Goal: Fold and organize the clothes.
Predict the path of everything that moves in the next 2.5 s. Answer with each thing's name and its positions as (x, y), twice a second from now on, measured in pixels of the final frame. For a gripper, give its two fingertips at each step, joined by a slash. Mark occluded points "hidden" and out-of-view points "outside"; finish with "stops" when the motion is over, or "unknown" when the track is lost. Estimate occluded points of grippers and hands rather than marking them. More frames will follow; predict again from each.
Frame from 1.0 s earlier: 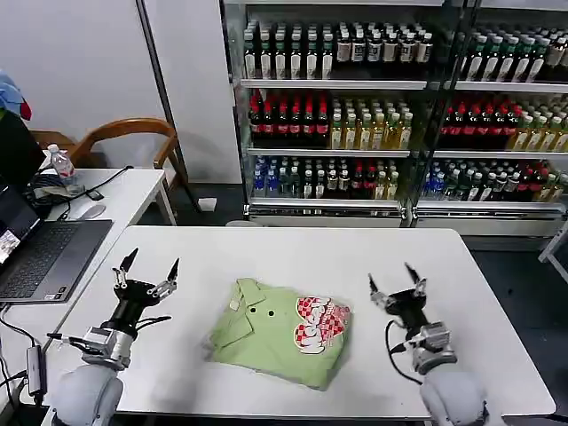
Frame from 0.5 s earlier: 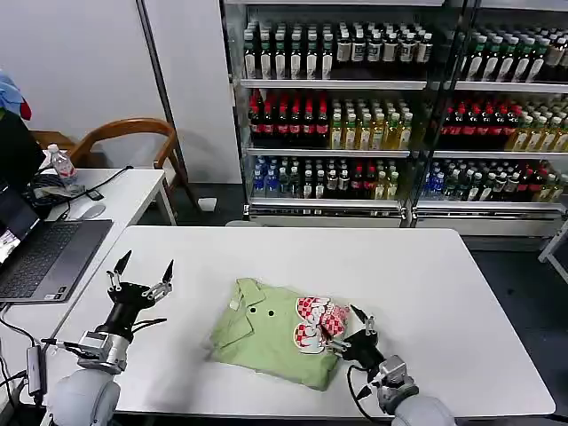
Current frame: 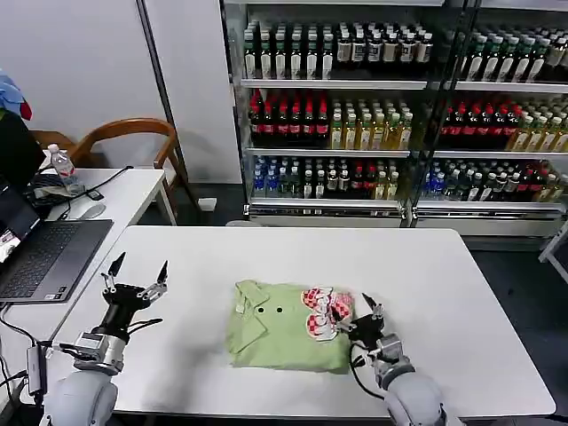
robot's right gripper: (334, 307)/(360, 296) (346, 283)/(373, 275) (372, 260)/(402, 253) (398, 241)/(430, 237) (404, 239)/(437, 234) (406, 247)/(439, 240)

